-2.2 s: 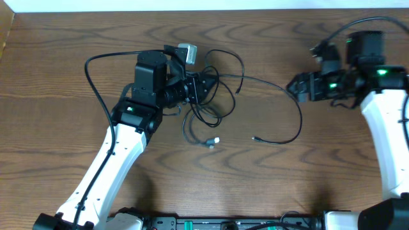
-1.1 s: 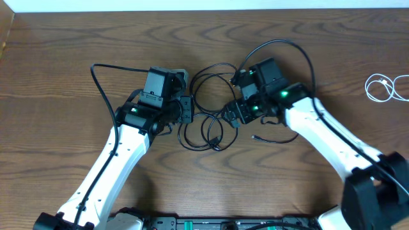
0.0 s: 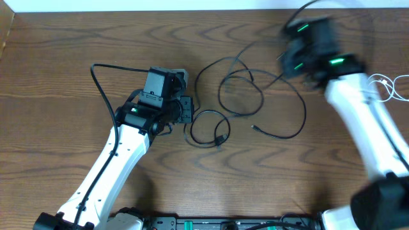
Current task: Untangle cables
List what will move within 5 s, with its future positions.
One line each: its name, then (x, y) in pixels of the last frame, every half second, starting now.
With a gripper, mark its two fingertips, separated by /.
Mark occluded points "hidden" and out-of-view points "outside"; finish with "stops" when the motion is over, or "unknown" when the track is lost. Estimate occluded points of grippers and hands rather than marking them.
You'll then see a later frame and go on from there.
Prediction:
short black cable: (211, 109) (255, 85) (263, 80) (263, 80) (263, 80) (263, 80) (259, 78) (207, 85) (196, 93) (216, 99) (228, 103)
long black cable: (263, 96) (319, 81) (329, 75) (331, 73) (335, 72) (327, 70) (335, 73) (340, 86) (346, 92) (349, 90) (348, 88)
robot's left gripper: (189, 106)/(190, 106) (189, 106)/(190, 106) (190, 99)/(198, 99) (223, 93)/(242, 93) (255, 97)/(274, 95) (256, 100)/(271, 94) (253, 102)/(254, 101) (179, 88)/(180, 88) (207, 97)/(208, 97) (243, 89)/(247, 89) (208, 106)/(221, 106)
robot's right gripper: (288, 56)/(288, 56) outside outside outside (378, 1)/(378, 1) (375, 8)/(375, 8) (378, 12)/(378, 12) outside outside (360, 54)/(383, 61) (318, 100)/(327, 101)

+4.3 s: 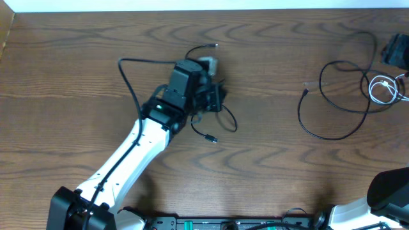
short black cable: (211, 97) (222, 101) (234, 105) stops
long black cable: (350, 91) (348, 89) (347, 86) (346, 86) (346, 86) (346, 86) (346, 86) (347, 86) (349, 87) (357, 90) (363, 93)
robot's left gripper: (229, 89)/(230, 89) (223, 103)/(235, 104) (200, 103)/(213, 102) (199, 103)/(212, 102) (199, 103)/(212, 102) (199, 103)/(212, 102) (199, 103)/(212, 102) (199, 103)/(212, 102) (199, 103)/(212, 102) (199, 103)/(212, 102) (192, 106)/(205, 105)
robot's right gripper: (382, 50)/(407, 58) (338, 75)/(352, 79) (303, 121)/(310, 122) (307, 122)/(313, 123) (362, 112)/(374, 118) (352, 127)/(359, 131) (366, 133)/(366, 133) (354, 126)/(362, 133) (362, 129)/(362, 129) outside (341, 75)/(357, 81)

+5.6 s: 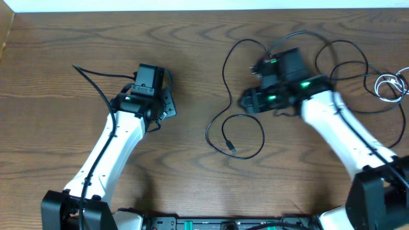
short black cable: (237, 106) (237, 106) (236, 103) (309, 83) (381, 83) (369, 93) (360, 93) stops
robot's left gripper: (156, 109)/(169, 106) (156, 111)/(169, 107) (156, 111)/(169, 107) (156, 111)/(169, 107) (156, 111)/(169, 107) (157, 103)/(170, 99) (161, 93)/(183, 90) (137, 135)/(168, 131) (125, 135)/(158, 131) (122, 137)/(155, 134) (122, 138)/(155, 134)
robot's right gripper: (237, 103)/(256, 100) (212, 111)/(230, 118) (223, 105)/(223, 105) (333, 51)/(333, 51) outside outside (344, 75)/(373, 82) (318, 94)/(350, 98) (322, 115)/(358, 116) (316, 138)/(352, 141) (321, 116)/(359, 117)

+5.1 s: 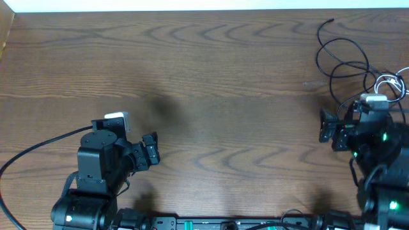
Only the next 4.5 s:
robot's left gripper: (122, 138)/(155, 134) (122, 138)/(155, 134) (122, 138)/(155, 134) (122, 138)/(155, 134) (122, 138)/(155, 134) (110, 133)/(143, 128) (112, 128)/(143, 124) (114, 132)/(146, 129) stops
robot's right gripper: (322, 110)/(360, 108) (310, 119)/(351, 112) (300, 131)/(335, 126) stops

